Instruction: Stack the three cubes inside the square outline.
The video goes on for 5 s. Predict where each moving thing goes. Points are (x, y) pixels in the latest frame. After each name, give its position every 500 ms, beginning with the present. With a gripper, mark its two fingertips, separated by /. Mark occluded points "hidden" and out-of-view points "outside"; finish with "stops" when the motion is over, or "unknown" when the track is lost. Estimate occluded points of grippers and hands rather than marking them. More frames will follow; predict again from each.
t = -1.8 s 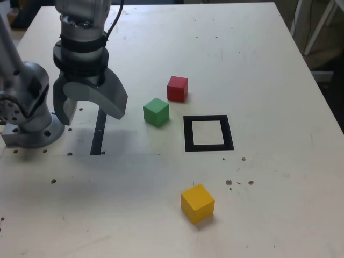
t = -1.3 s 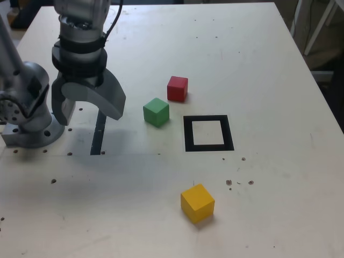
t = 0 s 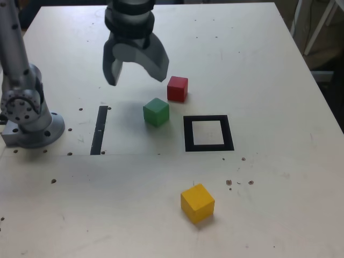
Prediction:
red cube: (177, 89) (177, 89) (177, 89) (176, 89) (174, 89) (175, 89) (184, 87) (192, 99) (203, 117) (205, 120) (206, 122)
gripper: (163, 90)/(120, 79) (185, 81)/(145, 69) (193, 87)/(155, 74) (189, 96)/(161, 85) (179, 92)/(167, 88) (178, 94)/(167, 90) (191, 88)/(180, 84) (198, 101)/(185, 97) (207, 120)/(195, 116) (208, 122)/(196, 118) (234, 130)/(197, 118)

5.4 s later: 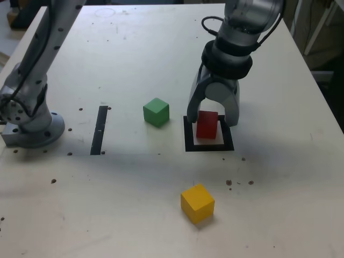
yellow cube: (197, 204) (197, 204) (197, 204) (197, 204) (197, 204) (197, 204) (196, 202) (192, 198) (188, 193) (194, 141) (201, 106)
gripper: (239, 131)/(196, 116) (235, 109)/(189, 94) (242, 135)/(194, 105) (216, 178)/(178, 135) (208, 208)/(174, 161) (209, 228)/(178, 183) (201, 220)/(183, 195) (194, 207)/(184, 194) (190, 203)/(180, 190) (199, 143)/(186, 134) (206, 111)/(191, 106)

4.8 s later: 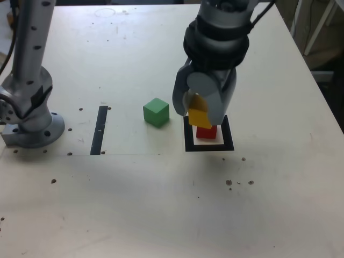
yellow cube: (202, 111) (200, 99) (203, 103) (208, 109) (210, 111) stops
gripper: (208, 118)/(194, 112) (207, 105)/(193, 101) (208, 108)/(195, 104) (236, 119)/(198, 108) (243, 119)/(196, 105) (226, 89)/(177, 77) (181, 92)/(138, 70) (180, 105)/(142, 80) (179, 118)/(143, 92) (176, 125)/(144, 101) (167, 124)/(146, 107)

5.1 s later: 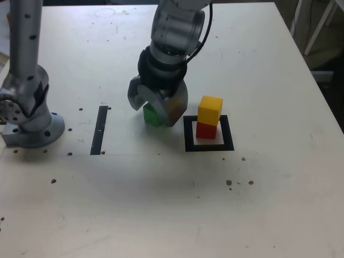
green cube: (156, 112) (154, 110) (155, 95) (174, 62) (194, 66) (205, 80) (207, 87) (208, 95) stops
gripper: (163, 121)/(146, 108) (157, 115)/(148, 109) (158, 100)/(149, 93) (183, 61)/(173, 55) (201, 74)/(190, 68) (210, 86)/(199, 81) (211, 93)/(200, 88) (243, 112)/(198, 89) (241, 108)/(195, 85) (209, 79)/(161, 59) (157, 98)/(109, 84)

